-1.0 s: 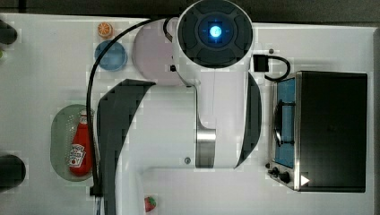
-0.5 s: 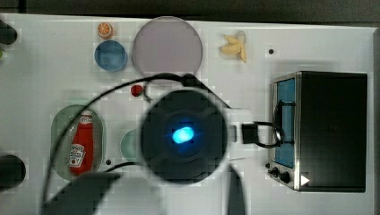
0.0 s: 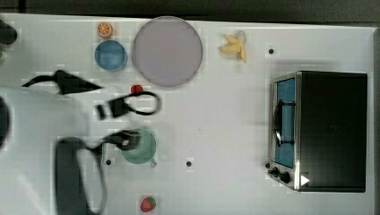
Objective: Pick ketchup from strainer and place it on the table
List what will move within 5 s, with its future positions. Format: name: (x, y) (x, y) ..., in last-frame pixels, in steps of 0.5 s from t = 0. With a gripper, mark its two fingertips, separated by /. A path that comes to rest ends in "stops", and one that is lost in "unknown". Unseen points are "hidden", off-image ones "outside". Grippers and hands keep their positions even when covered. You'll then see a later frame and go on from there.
red ketchup bottle: hidden (82, 145) (82, 145) (82, 145) (82, 144) (83, 139) (79, 137) (55, 132) (58, 103) (126, 61) hidden
gripper: (131, 135)/(94, 118) (81, 151)/(47, 146) (61, 150)/(29, 150) (80, 157)/(52, 155) (94, 155)/(69, 153) (87, 149)/(69, 147) (84, 152)/(66, 150) (60, 155)/(39, 150) (45, 127)/(21, 119) (127, 86)/(105, 74) (211, 83)/(191, 71)

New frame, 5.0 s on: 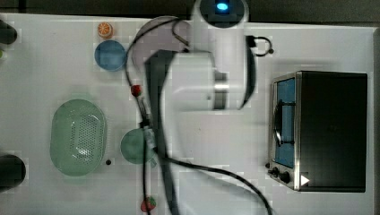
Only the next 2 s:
gripper: (214, 85)/(195, 73) (227, 103)/(210, 93) (210, 110)/(193, 102) (208, 122)/(187, 112) (218, 119)/(195, 107)

